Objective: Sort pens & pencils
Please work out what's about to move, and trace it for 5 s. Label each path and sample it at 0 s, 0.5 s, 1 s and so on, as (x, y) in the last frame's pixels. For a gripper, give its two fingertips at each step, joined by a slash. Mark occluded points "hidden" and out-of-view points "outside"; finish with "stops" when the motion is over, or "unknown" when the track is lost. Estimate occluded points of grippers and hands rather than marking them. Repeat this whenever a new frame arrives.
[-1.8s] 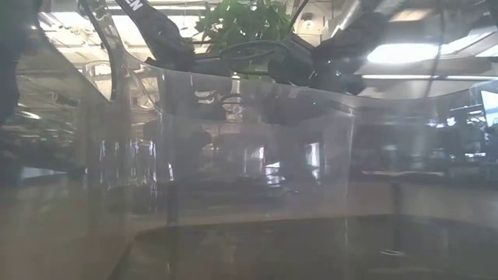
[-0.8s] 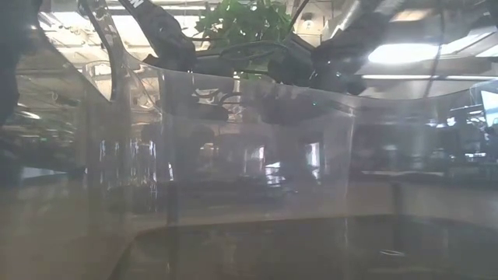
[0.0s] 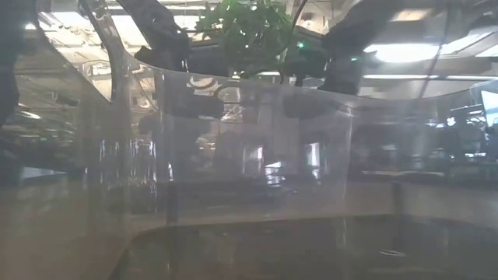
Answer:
red pencil: hidden hidden hidden hidden hidden hidden hidden (276, 235) (263, 232) stops
left gripper: (173, 180)/(187, 180) (177, 162)/(190, 159) (185, 54)/(195, 50) outside outside outside outside (226, 111)/(240, 109) outside (182, 45)/(188, 42) (179, 64)/(185, 63)
right gripper: (325, 179)/(338, 179) (360, 177)/(373, 177) (380, 180)/(394, 180) (396, 189)/(413, 189) (413, 197)/(432, 197) (437, 202)/(457, 202) (463, 206)/(482, 206) outside outside outside (459, 191)/(476, 191)

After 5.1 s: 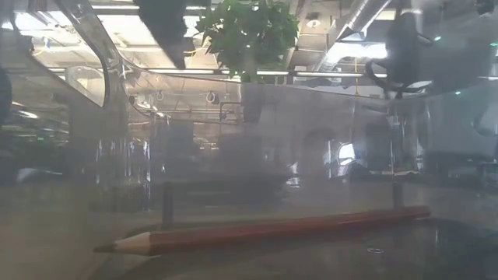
left gripper: (178, 68)/(184, 68) (140, 128)/(151, 126) (141, 148)/(154, 145) (143, 167)/(157, 165) (143, 181)/(159, 179) (143, 191)/(159, 188) (141, 194)/(156, 191) (136, 198)/(152, 194) stops
right gripper: (459, 191)/(476, 191) (406, 180)/(420, 180) (393, 178)/(406, 178) (379, 177)/(392, 177) (373, 176)/(386, 176) (373, 176)/(386, 176) (373, 176)/(386, 176) (372, 176)/(385, 176) stops

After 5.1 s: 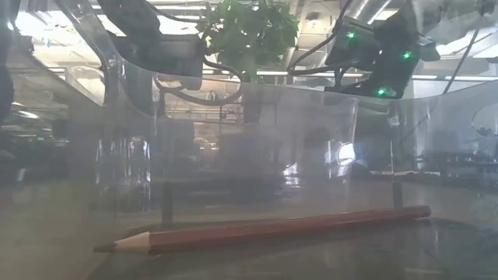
red pencil: (263, 232) (263, 232) (263, 232) (263, 232) (263, 232) (263, 232) (263, 232) (263, 232) (270, 196) (282, 137) (284, 137)
clear plastic bin: (246, 171) (246, 171) (246, 171) (246, 171) (246, 171) (246, 171) (246, 171) (246, 171) (246, 156) (247, 130) (247, 122)
left gripper: (137, 198)/(151, 196) (138, 198)/(148, 197) (142, 198)/(148, 196) (140, 178)/(147, 176) outside outside outside (243, 48)/(255, 48) (236, 110)/(250, 110) (224, 177)/(240, 177) (224, 178)/(242, 178)
right gripper: (369, 176)/(381, 176) (369, 176)/(381, 176) (369, 176)/(381, 176) (369, 176)/(381, 176) (369, 176)/(381, 176) (369, 176)/(381, 176) (381, 176)/(394, 176) (401, 177)/(414, 177) (422, 177)/(436, 177) (431, 177)/(445, 177) (433, 177)/(447, 177)

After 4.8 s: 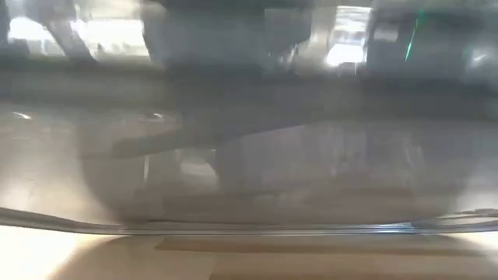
red pencil: (286, 121) (280, 159) (272, 218) (285, 221) stops
green pencil: (249, 92) (249, 100) (297, 99) (292, 206) (291, 227) stops
clear plastic bin: (247, 121) (247, 124) (247, 157) (249, 167) stops
left gripper: (226, 191)/(243, 191) (222, 159)/(241, 159) (233, 159)/(253, 156) (213, 139)/(235, 133) outside (204, 65)/(210, 65) (186, 79)/(193, 79) (178, 88)/(184, 88) (164, 109)/(171, 109) (153, 150)/(163, 149) (153, 174)/(166, 172)
right gripper: (433, 177)/(447, 177) (433, 177)/(447, 177) (433, 177)/(447, 177) (433, 177)/(447, 177) (433, 177)/(447, 177) (419, 176)/(433, 176) (402, 175)/(416, 175) (381, 170)/(395, 170) (345, 166)/(358, 166) (328, 159)/(339, 159) (324, 157)/(335, 157)

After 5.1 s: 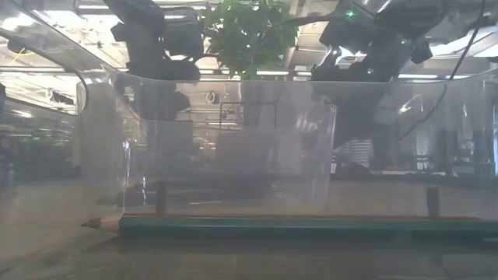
left gripper: (154, 177)/(167, 175) (179, 175)/(193, 173) (179, 187)/(195, 184) (178, 191)/(194, 188) (176, 194)/(192, 192) (178, 194)/(193, 192) (181, 194)/(195, 192) stops
right gripper: (324, 157)/(335, 157) (325, 160)/(336, 160) (328, 165)/(339, 165) (332, 168)/(343, 168) (335, 170)/(345, 170) stops

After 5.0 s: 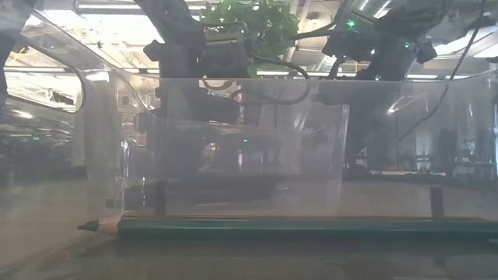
left gripper: (185, 194)/(193, 193) (183, 194)/(192, 193) (176, 194)/(187, 193) (167, 194)/(181, 193) (165, 194)/(179, 193) (165, 194)/(179, 193) (167, 196)/(181, 194) (164, 196)/(178, 194) stops
right gripper: (338, 171)/(349, 171) (338, 171)/(349, 171) (341, 175)/(352, 175) (344, 180)/(354, 180) stops

